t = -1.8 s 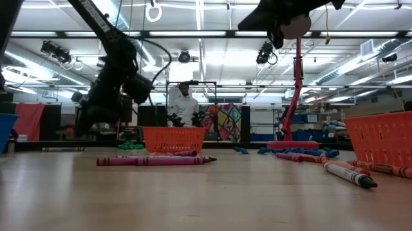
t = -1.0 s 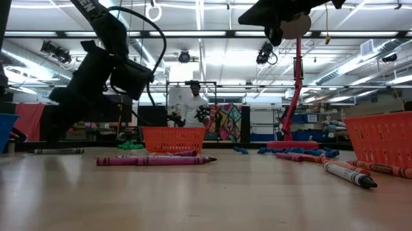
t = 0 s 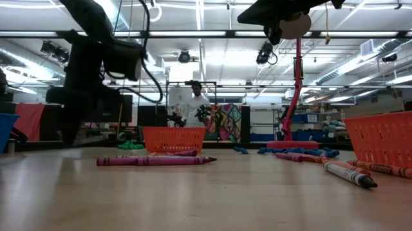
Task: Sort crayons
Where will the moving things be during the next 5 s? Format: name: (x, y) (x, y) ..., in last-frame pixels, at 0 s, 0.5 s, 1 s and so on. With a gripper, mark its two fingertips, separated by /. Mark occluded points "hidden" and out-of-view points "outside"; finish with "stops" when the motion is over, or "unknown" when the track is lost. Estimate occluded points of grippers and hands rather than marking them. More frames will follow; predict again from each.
black crayon with gray wrapper: (84, 141) (152, 133) (249, 149) (264, 151) (264, 151) (264, 151) (263, 152) (266, 153) stops
pink crayon: (288, 157) (288, 157) (298, 158) stops
purple crayon: (301, 156) (301, 156) (306, 156) (306, 157) (306, 157) (306, 157) (306, 157) (306, 157) (306, 157) (315, 157) (324, 157)
dark pink crayon: (305, 157) (305, 157) (310, 158) (310, 158) (310, 158) (310, 158) (310, 158) (310, 158) (310, 158) (313, 158) (315, 158)
robot's left gripper: (69, 145)/(69, 145) (132, 121)/(132, 121) (163, 105)/(163, 105) (174, 99)/(175, 99) (177, 96)/(178, 95) (173, 96)/(173, 96) (174, 92)/(175, 91) (188, 81)/(189, 80) (201, 74)/(202, 73) (200, 75)/(200, 74) (182, 83)/(183, 82)
robot's right gripper: (238, 19)/(238, 19) (238, 17)/(238, 18) (245, 25)/(245, 25) (269, 86)/(269, 87) (266, 132)/(269, 134) (266, 150)/(268, 151) (265, 153)/(266, 153) (266, 134)/(266, 134) (267, 130)/(265, 132) (272, 160)/(266, 158) (271, 159)/(269, 159)

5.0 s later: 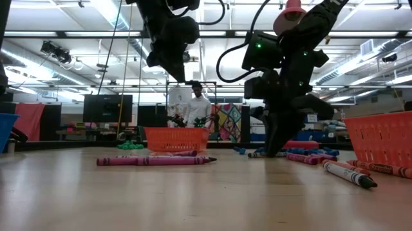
black crayon with gray wrapper: (268, 155) (244, 154) (228, 158) (227, 158) (226, 158) (226, 158) (222, 155) (217, 143) (217, 130) hidden hidden
magenta crayon: (182, 154) (182, 154) (182, 154) (182, 154) (182, 154) (181, 154) (179, 154) (178, 153) (184, 154) (198, 155) (220, 157)
robot's left gripper: (182, 83)/(183, 82) (173, 58)/(174, 57) (179, 67)/(180, 65) (216, 115)/(218, 111) (219, 153)/(219, 152) (212, 170)/(211, 171) (216, 162)/(216, 162) (214, 137)/(214, 137) (211, 110)/(212, 110) (218, 102)/(219, 101) (198, 111)/(200, 111)
robot's right gripper: (271, 159)/(269, 159) (245, 125)/(245, 125) (259, 114)/(258, 115) (264, 74)/(265, 76) (269, 71)/(269, 73) (270, 69)/(270, 71) (277, 69)/(277, 71) (281, 65)/(281, 68) stops

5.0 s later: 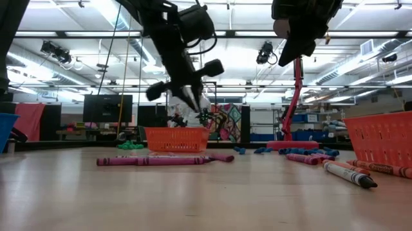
magenta crayon: (220, 157) (245, 156) (257, 156) (267, 156) (275, 156) stops
robot's left gripper: (198, 111)/(200, 111) (181, 114)/(183, 113) (178, 117)/(180, 115) (178, 117)/(184, 114) (195, 107)/(203, 104) (212, 87)/(219, 84) (179, 78)/(185, 75) (147, 79)/(145, 80) (124, 64)/(124, 63) (122, 70)/(122, 68) (123, 70)/(124, 69)
robot's right gripper: (280, 63)/(280, 65) (276, 61)/(276, 63) (275, 58)/(275, 60) (274, 57)/(274, 60) (286, 62)/(286, 64) (298, 75)/(299, 77) (279, 105)/(281, 108) (274, 136)/(277, 137) (271, 140)/(277, 140) (266, 151)/(276, 151) (272, 155)/(281, 155)

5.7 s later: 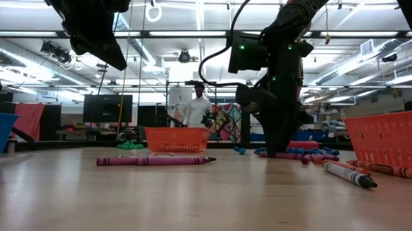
magenta crayon: (281, 155) (262, 157) (232, 160) (229, 161) stops
purple crayon: (328, 157) (335, 157) (336, 157) (336, 157) (336, 157) (336, 157) (336, 157) (327, 149) (318, 141) (314, 127) (371, 79)
robot's left gripper: (124, 69)/(125, 68) (124, 69)/(125, 68) (121, 67)/(119, 64) (120, 112)/(119, 110) (109, 108)/(108, 106) (119, 110)/(118, 108) (126, 96)/(126, 93) (131, 87)/(131, 84) (131, 87)/(131, 84) (129, 86)/(129, 83) (119, 87)/(119, 85)
robot's right gripper: (272, 159)/(276, 160) (256, 146)/(260, 148) (248, 135)/(252, 139) (293, 144)/(297, 146) (318, 136)/(322, 136) (327, 147)/(335, 148) (327, 153)/(335, 154) (332, 165)/(338, 165) (325, 154)/(326, 154) (310, 126)/(311, 126) (382, 70)/(382, 71)

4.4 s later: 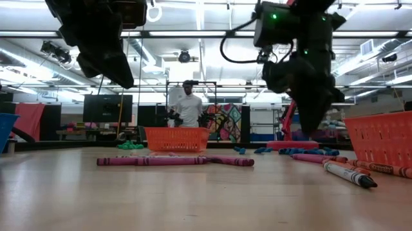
pink crayon: (311, 158) (311, 158) (311, 158) (311, 158) (311, 158) (311, 158) (309, 158) (306, 158) (301, 159) stops
purple crayon: (310, 135) (354, 90) (404, 56) hidden hidden hidden hidden hidden hidden hidden hidden
dark pink crayon: (326, 158) (326, 158) (326, 158) (326, 158) (326, 158) (326, 158) (324, 158) (322, 158) (321, 158) (308, 148) (323, 112)
orange crayon: (319, 158) (319, 158) (319, 158) (319, 158) (319, 158) (319, 158) (317, 158) (315, 158) (311, 158) stops
robot's left gripper: (130, 87)/(130, 84) (121, 87)/(121, 84) (130, 90)/(130, 88) (132, 91)/(132, 89) (135, 89)/(135, 87) (144, 81)/(145, 78) stops
robot's right gripper: (307, 133)/(308, 134) (357, 83)/(358, 84) outside outside outside (330, 100)/(338, 106) (316, 145)/(320, 145) (309, 155)/(314, 155) (312, 165)/(316, 165) (307, 152)/(308, 153) (315, 106)/(316, 107)

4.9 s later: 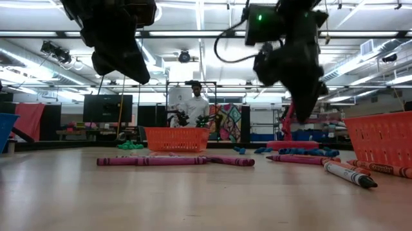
dark pink crayon: (306, 121) (388, 75) hidden hidden hidden hidden hidden hidden hidden hidden hidden
orange crayon: (309, 158) (309, 158) (309, 158) (309, 158) (309, 158) (309, 158) (311, 158) (300, 137) (347, 97) (385, 71) hidden
robot's left gripper: (147, 82)/(147, 80) (146, 82)/(147, 80) (147, 83)/(148, 80) (147, 83)/(148, 80) (154, 77)/(155, 74) (154, 76)/(155, 73) (154, 76)/(155, 73) (152, 78)/(153, 75) stops
robot's right gripper: (302, 118)/(303, 119) (397, 76)/(397, 77) outside outside (333, 91)/(341, 100) (297, 136)/(304, 139) (303, 164)/(307, 164) (298, 142)/(298, 142) (326, 80)/(328, 82) outside (392, 66)/(400, 76)

